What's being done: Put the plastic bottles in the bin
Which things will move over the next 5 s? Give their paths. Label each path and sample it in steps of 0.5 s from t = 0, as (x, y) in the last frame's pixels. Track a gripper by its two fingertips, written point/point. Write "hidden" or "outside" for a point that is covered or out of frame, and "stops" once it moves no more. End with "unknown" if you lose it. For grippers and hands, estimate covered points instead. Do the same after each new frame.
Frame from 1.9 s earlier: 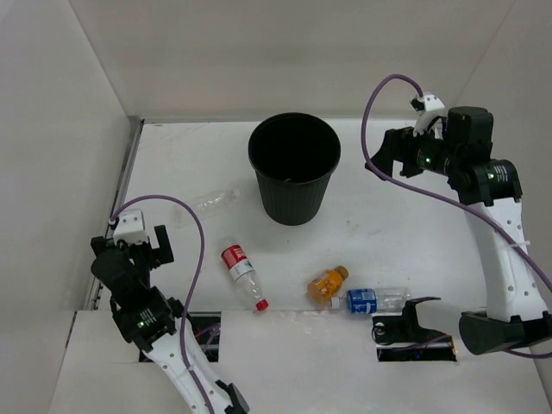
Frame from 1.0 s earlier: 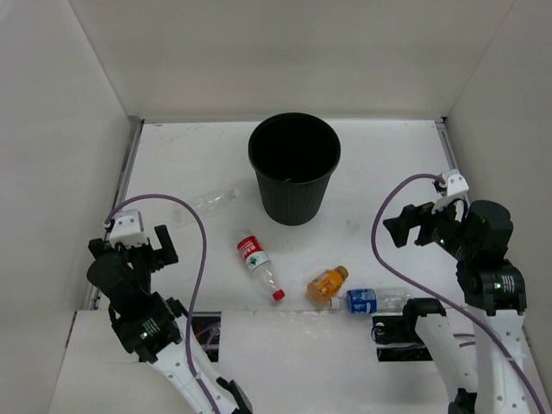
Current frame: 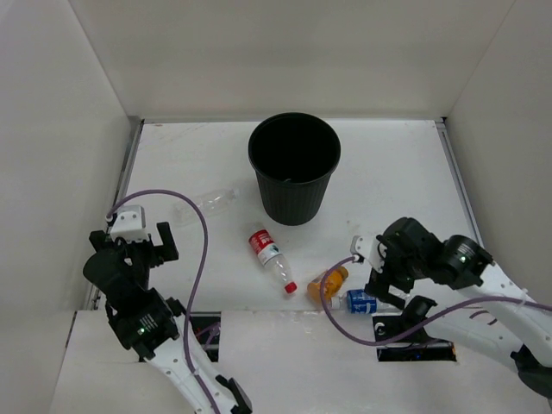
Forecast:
clear unlabeled bottle: (205, 206) (205, 206) (205, 206) (205, 206) (205, 206) (205, 206) (207, 202) (192, 178) (182, 130) (218, 97) (278, 96)
red-label bottle: (271, 258) (263, 261) (255, 266) (258, 264) (265, 261) (268, 259) (262, 262) (257, 265) (260, 263) (264, 261) (267, 259)
robot's left gripper: (128, 234)/(168, 229) (119, 221)/(159, 217) (114, 213)/(154, 210) (128, 205)/(166, 208) (180, 202)/(200, 227) (186, 192)/(196, 219) (196, 198)/(201, 216) (184, 193)/(191, 205) (161, 149)/(178, 161) (217, 104)/(230, 116) (284, 116)/(292, 126)
robot's right gripper: (381, 300)/(387, 267) (370, 301)/(373, 269) (361, 303)/(358, 272) (344, 226)/(355, 191) (414, 201)/(455, 174) (411, 234)/(453, 206) (409, 231)/(453, 202) (411, 212)/(453, 184) (406, 193)/(442, 172) (404, 202)/(440, 186) (403, 209)/(439, 195)

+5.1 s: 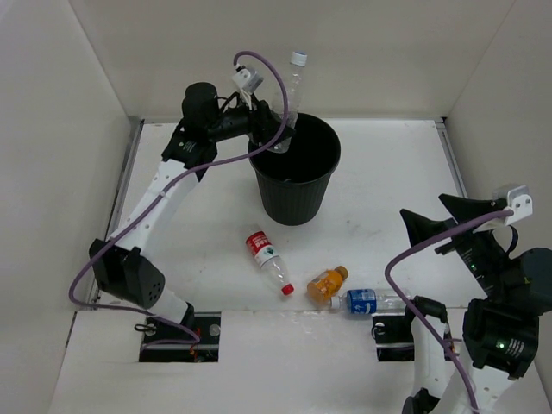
clear unlabeled bottle: (288, 103) (304, 155) (297, 190) stops
red-label bottle: (267, 259) (264, 260) (259, 264) (261, 263) (264, 261) (259, 260) (261, 214) (279, 117) (306, 112) (282, 171) (281, 174)
robot's left gripper: (288, 120)/(296, 129) (283, 118)/(301, 135) (91, 77)/(143, 86) (57, 175)/(110, 164) (72, 183)/(123, 171) (80, 177)/(134, 169) (80, 178)/(134, 169) (94, 180)/(147, 173) (113, 184)/(159, 180) (130, 186)/(172, 188) (119, 179)/(158, 190)
robot's right gripper: (403, 209)/(440, 195) (404, 207)/(440, 191) (351, 216)/(372, 197) (290, 270)/(301, 245) (270, 269)/(288, 248) (253, 277)/(269, 256) (220, 247)/(231, 233) (234, 130)/(250, 119) (294, 117)/(312, 109) (290, 119)/(318, 105) (456, 93)/(507, 91)

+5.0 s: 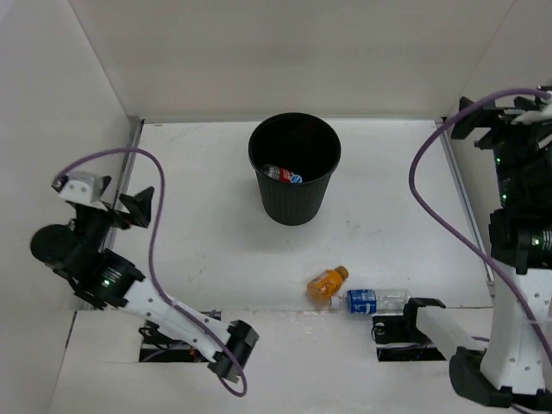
small orange bottle: (327, 284) (327, 284) (327, 284) (327, 284) (327, 285) (328, 286) (346, 282) (355, 283) (368, 252) (375, 171) (312, 137)
robot's left gripper: (113, 176)/(152, 186) (219, 151)/(244, 176) (267, 219)/(275, 255) (313, 246)/(321, 280) (325, 266)/(340, 295) (329, 278)/(343, 305) (330, 271)/(339, 290) (341, 279)/(347, 300) (356, 248)/(362, 270) (379, 167)/(388, 193) (299, 123)/(311, 143)
robot's right gripper: (462, 96)/(514, 95) (460, 122)/(508, 126) (468, 137)/(516, 143) (477, 142)/(524, 152) (486, 148)/(536, 160) (494, 157)/outside (491, 161)/outside (485, 153)/(540, 156) (482, 148)/(534, 152) (479, 132)/(524, 139) (486, 126)/(535, 134)

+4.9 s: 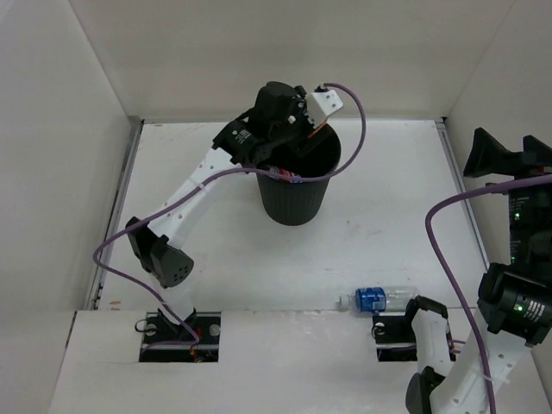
small orange bottle: (313, 129) (308, 160) (312, 169) stops
blue-label bottle: (380, 298) (380, 298) (380, 298) (380, 298) (380, 298) (373, 294) (354, 284) (328, 271) (285, 206) (298, 131) (310, 135)
robot's left gripper: (306, 117)/(319, 137) (292, 136)/(310, 165) (225, 80)/(256, 104) (75, 56)/(131, 64) (37, 67)/(103, 71) (28, 55)/(99, 62) (31, 61)/(102, 69) (20, 86)/(85, 85) (54, 126)/(107, 123) (81, 148)/(128, 147) (85, 149)/(132, 149)
robot's right gripper: (482, 128)/(529, 135) (474, 130)/(525, 131) (392, 241)/(410, 208) (376, 310)/(369, 275) (356, 304)/(352, 275) (355, 316)/(348, 292) (347, 312)/(344, 301) (291, 275)/(290, 262) (254, 194)/(257, 181) (287, 95)/(294, 85) (292, 96)/(316, 84)

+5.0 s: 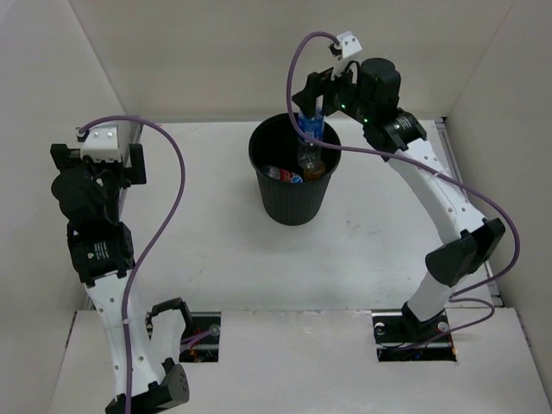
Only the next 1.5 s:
blue-label bottle: (310, 135) (289, 160) stops
robot's left gripper: (85, 149)/(132, 149) (89, 150)/(135, 150) (93, 148)/(138, 150) (98, 148)/(142, 150)
robot's right gripper: (292, 96)/(316, 84) (326, 93)/(356, 83) (390, 117)/(422, 119) (412, 125)/(449, 126)

